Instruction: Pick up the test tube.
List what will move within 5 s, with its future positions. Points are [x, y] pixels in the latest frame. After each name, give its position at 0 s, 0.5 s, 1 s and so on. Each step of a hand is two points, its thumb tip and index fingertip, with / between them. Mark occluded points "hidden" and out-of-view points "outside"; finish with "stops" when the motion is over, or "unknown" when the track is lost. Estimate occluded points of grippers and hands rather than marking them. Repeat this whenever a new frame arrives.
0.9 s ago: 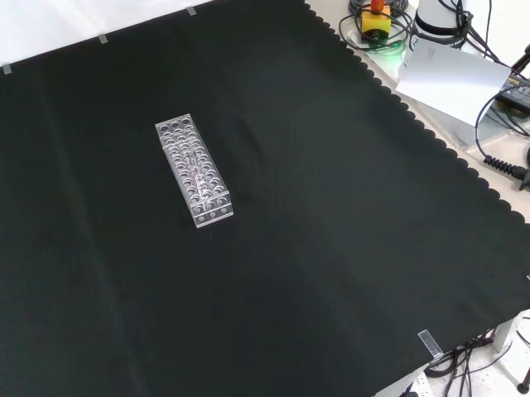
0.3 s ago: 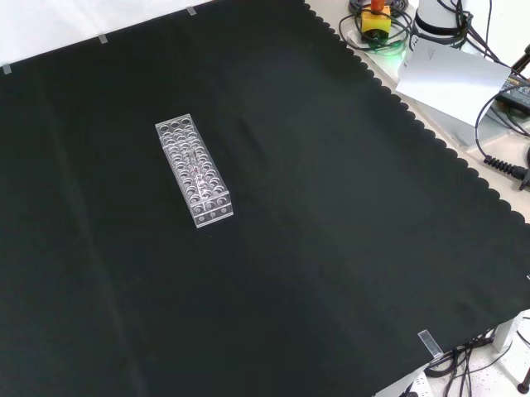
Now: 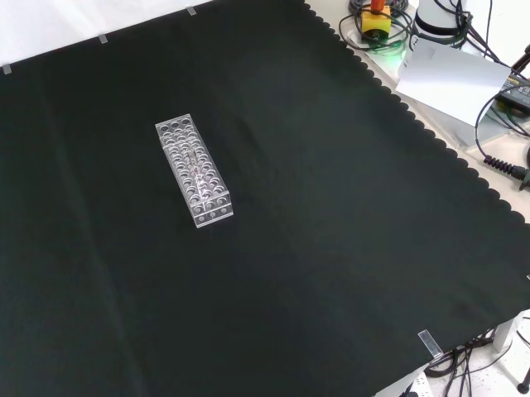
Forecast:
white five-fingered robot hand: outside outside [242, 48]/[171, 36] [229, 82]/[162, 76] [221, 110]/[160, 107] [216, 133]/[159, 133] [210, 153]/[160, 156] [207, 156]/[164, 158] [209, 160]/[171, 163] [209, 163]/[178, 165] [209, 166]/[184, 166]

